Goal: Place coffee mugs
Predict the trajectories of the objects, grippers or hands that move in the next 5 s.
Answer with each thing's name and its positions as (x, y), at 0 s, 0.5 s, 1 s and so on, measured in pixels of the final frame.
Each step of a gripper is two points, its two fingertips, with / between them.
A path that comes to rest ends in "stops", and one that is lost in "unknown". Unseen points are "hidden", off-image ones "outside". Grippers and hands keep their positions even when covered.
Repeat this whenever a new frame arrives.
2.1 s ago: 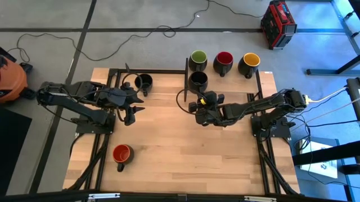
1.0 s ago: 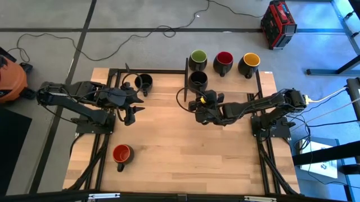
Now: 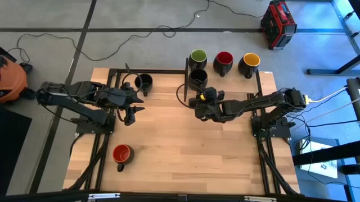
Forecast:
robot's right gripper: (197, 89)/(202, 88) (198, 89)/(203, 88) (198, 88)/(204, 87) (206, 83)/(210, 82) (228, 76)/(233, 75) (231, 71)/(232, 71) (227, 72)/(227, 72) (223, 71)/(223, 71) (221, 71)/(221, 71) (219, 71)/(219, 71) (200, 105)/(200, 104)

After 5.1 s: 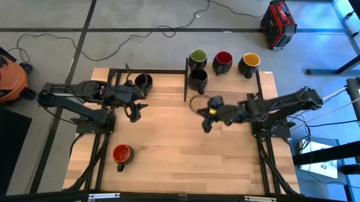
black mug with dark interior: (144, 84) (144, 84) (144, 84) (144, 84) (146, 85) (149, 86) (155, 96) (163, 111) (171, 123) (177, 132) (178, 132)
robot's left gripper: (146, 99)/(148, 105) (142, 93)/(145, 99) (146, 86)/(149, 91) (148, 85)/(150, 91) (146, 89)/(149, 93) (150, 95)/(150, 95) (157, 101)/(157, 102) (165, 119)/(165, 120) (173, 133)/(174, 133) (177, 139)/(177, 140) (180, 140)/(180, 144)
robot's right gripper: (197, 111)/(197, 110) (191, 121)/(191, 120) (190, 120)/(191, 120) (191, 120)/(191, 120) (191, 120)/(191, 120) (191, 120)/(191, 120) (190, 123)/(191, 123) (193, 133)/(193, 132) (196, 141)/(197, 140) (198, 144)/(199, 143) (199, 144)/(199, 143)

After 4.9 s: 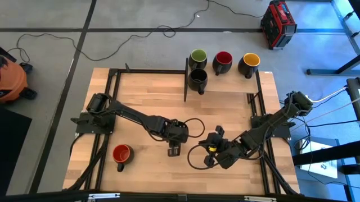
black mug with dark interior: (178, 132) (178, 132) (178, 132) (178, 132) (179, 130) (180, 126) (181, 126) (181, 126) (181, 124) (180, 123) (182, 126)
robot's left gripper: (179, 140)/(179, 143) (171, 129)/(170, 134) (139, 124)/(138, 129) (133, 124)/(132, 129) stops
robot's right gripper: (199, 144)/(199, 143) (195, 148)/(195, 147) (180, 158)/(184, 152) (172, 160)/(178, 155) (167, 145)/(174, 142) (173, 140)/(179, 137) (181, 141)/(188, 139) (177, 142)/(184, 140) (177, 136)/(184, 134) (178, 136)/(182, 135) (179, 136)/(181, 135)

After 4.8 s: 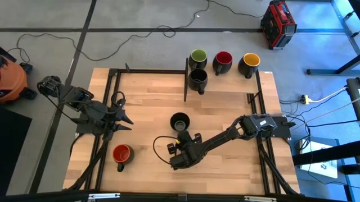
black mug with dark interior: (180, 123) (186, 130) (190, 135) (200, 123) (209, 109) (223, 95) (227, 86) (227, 84) (226, 83) (224, 82) (222, 82)
robot's left gripper: (133, 125)/(131, 129) (133, 125)/(131, 129) (133, 124)/(132, 129) (134, 124)/(132, 129) (134, 124)/(132, 129) (137, 121)/(135, 126) (138, 120)/(137, 125) stops
robot's right gripper: (179, 135)/(181, 135) (184, 140)/(185, 139) (189, 146)/(190, 145) (199, 135)/(200, 135) (208, 120)/(210, 119) (222, 104)/(223, 104) (223, 97)/(225, 96) (223, 94)/(224, 94) (222, 92)/(224, 91) (219, 91)/(221, 91) (215, 93)/(216, 93)

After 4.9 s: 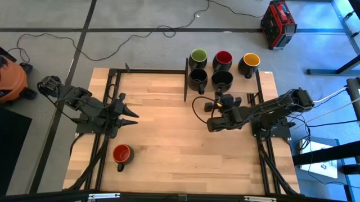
black mug with dark interior: (222, 82) (223, 84) (227, 86) (222, 98) (206, 114) (183, 137) (182, 142) (182, 143) (183, 141) (182, 142) (174, 144)
robot's left gripper: (139, 118)/(138, 123) (139, 118)/(138, 123) (139, 118)/(138, 123) (139, 118)/(138, 123) (143, 121)/(142, 127) (148, 126)/(147, 131) stops
robot's right gripper: (216, 92)/(217, 92) (214, 93)/(215, 93) (216, 92)/(216, 92) (213, 109)/(213, 109) (206, 127)/(206, 127) (194, 133)/(194, 133) (190, 149)/(192, 144) (186, 160)/(188, 153) (185, 155)/(186, 150) (184, 153)/(184, 153) (169, 156)/(169, 155)

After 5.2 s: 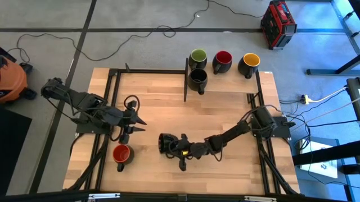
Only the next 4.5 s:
black mug with dark interior: (169, 144) (169, 146) (166, 148) (161, 150) (157, 143) (155, 138) stops
robot's left gripper: (146, 125)/(145, 130) (153, 127)/(152, 134) (164, 135)/(162, 142) (166, 139)/(166, 140) (158, 127)/(158, 128) (156, 129)/(156, 129) (161, 126)/(161, 130) (145, 119)/(144, 124) (125, 115)/(124, 120) (125, 114)/(124, 119)
robot's right gripper: (167, 153)/(167, 153) (170, 152)/(170, 152) (170, 154)/(171, 149) (173, 154)/(174, 149) (182, 151)/(183, 146) (187, 149)/(188, 144) (186, 150)/(189, 143) (176, 152)/(181, 143) (162, 152)/(169, 145) (158, 151)/(165, 145)

